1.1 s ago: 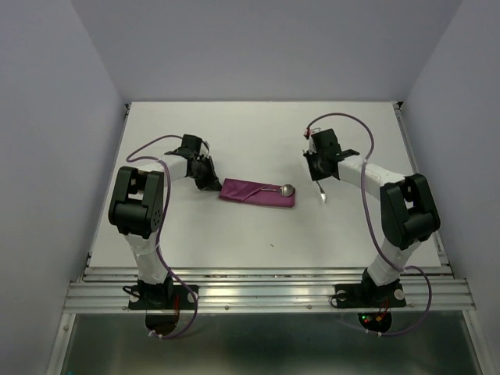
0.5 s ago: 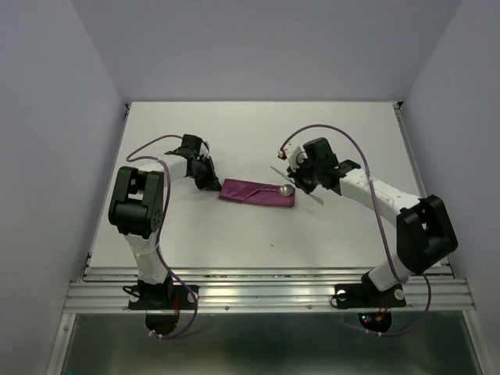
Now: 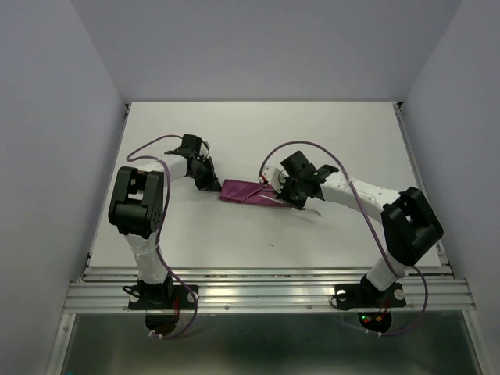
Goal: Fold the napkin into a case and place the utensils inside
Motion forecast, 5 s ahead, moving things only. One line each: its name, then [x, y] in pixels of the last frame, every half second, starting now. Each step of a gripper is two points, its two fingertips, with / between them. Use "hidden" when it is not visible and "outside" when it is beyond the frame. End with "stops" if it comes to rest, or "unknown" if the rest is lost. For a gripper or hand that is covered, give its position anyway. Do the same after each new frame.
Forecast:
silver fork: [291, 205] [288, 202] [283, 199] [275, 197] [267, 196] [263, 195] stops
robot's left gripper: [222, 189]/[222, 189] [222, 188]/[222, 188] [223, 188]/[223, 188] [223, 188]/[223, 188] [223, 188]/[223, 188] [223, 188]/[223, 188] [223, 188]/[223, 188] [223, 188]/[223, 188] [223, 185]/[223, 185] [222, 179]/[222, 179] [205, 149]/[205, 149]
robot's right gripper: [288, 205]/[288, 205] [285, 202]/[285, 202] [282, 200]/[282, 200] [270, 198]/[270, 198] [263, 198]/[263, 198] [261, 197]/[261, 197] [257, 197]/[257, 197] [255, 200]/[256, 193] [260, 189]/[266, 175] [303, 158]/[327, 146] [341, 158]/[366, 169]

